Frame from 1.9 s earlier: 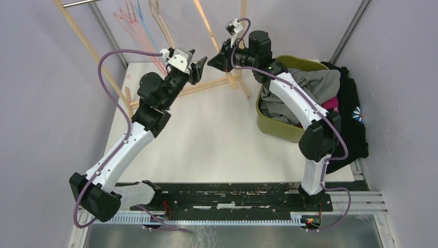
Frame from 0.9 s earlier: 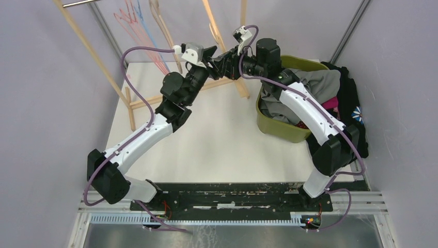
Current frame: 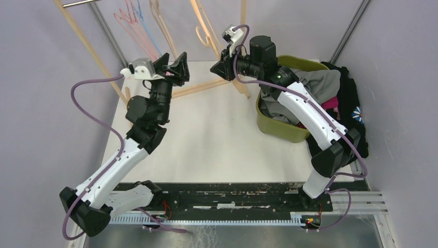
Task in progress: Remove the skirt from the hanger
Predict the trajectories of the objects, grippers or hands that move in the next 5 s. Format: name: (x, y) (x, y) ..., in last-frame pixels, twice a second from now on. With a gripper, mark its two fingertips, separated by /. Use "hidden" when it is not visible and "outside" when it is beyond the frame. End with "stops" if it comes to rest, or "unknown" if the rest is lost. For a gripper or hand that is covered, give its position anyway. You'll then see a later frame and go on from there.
light wooden hanger: (215, 41) (210, 42) (206, 42) (201, 45) (201, 47) (203, 48) (206, 43) (208, 38) (208, 37) (207, 37) (205, 35)
robot's left gripper: (169, 53)/(185, 52) (178, 55)/(194, 55) (185, 52)/(201, 52) (190, 51)/(207, 52) (188, 41)/(211, 41) (190, 39)/(213, 41) (186, 51)/(208, 55) (179, 63)/(201, 70) (204, 72)/(224, 80) (204, 70)/(226, 75) (200, 63)/(220, 61)
robot's right gripper: (211, 69)/(212, 68) (206, 71)/(206, 71) (203, 73)/(203, 73) (198, 77)/(199, 76) (200, 83)/(201, 82) (202, 83)/(203, 82) (200, 70)/(200, 69) (199, 58)/(199, 58) (193, 49)/(194, 49) stops

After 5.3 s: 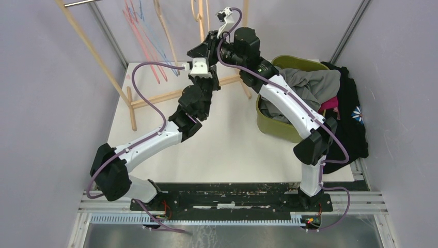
light wooden hanger: (204, 33) (210, 29) (209, 26) (203, 19) (193, 17) (192, 16) (194, 15) (194, 14) (196, 15) (184, 19) (174, 21)
beige wooden hanger: (166, 31) (168, 32) (167, 33) (165, 33) (164, 31) (164, 29) (164, 28) (164, 26) (164, 25) (160, 26) (156, 27)
robot's left gripper: (210, 65)/(214, 65) (208, 71)/(212, 71) (204, 72)/(208, 72) (203, 54)/(208, 54) (193, 50)/(197, 49) (198, 46)/(202, 45) (204, 42)/(207, 41) (205, 39)/(207, 37) (204, 41)/(207, 39) (186, 58)/(198, 55) (175, 61)/(194, 59)
robot's right gripper: (189, 51)/(190, 51) (197, 55)/(202, 53) (208, 60)/(218, 53) (219, 76)/(228, 70) (221, 79)/(230, 73) (225, 82)/(234, 76) (228, 84)/(237, 79) (228, 84)/(237, 79) (227, 84)/(236, 79) (226, 84)/(236, 79) (224, 88)/(240, 79)

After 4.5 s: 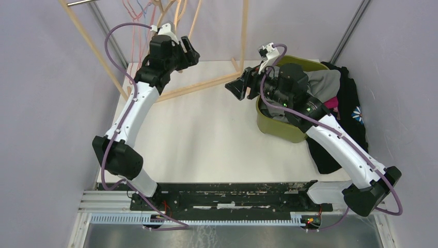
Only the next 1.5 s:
light wooden hanger: (183, 19) (173, 22) (175, 24) (173, 26)
robot's left gripper: (184, 59)/(198, 55) (174, 61)/(193, 59) (165, 72)/(186, 75) (175, 94)/(193, 99)
robot's right gripper: (226, 84)/(237, 79) (224, 89)/(240, 79) (232, 91)/(250, 80) (250, 92)/(271, 87)

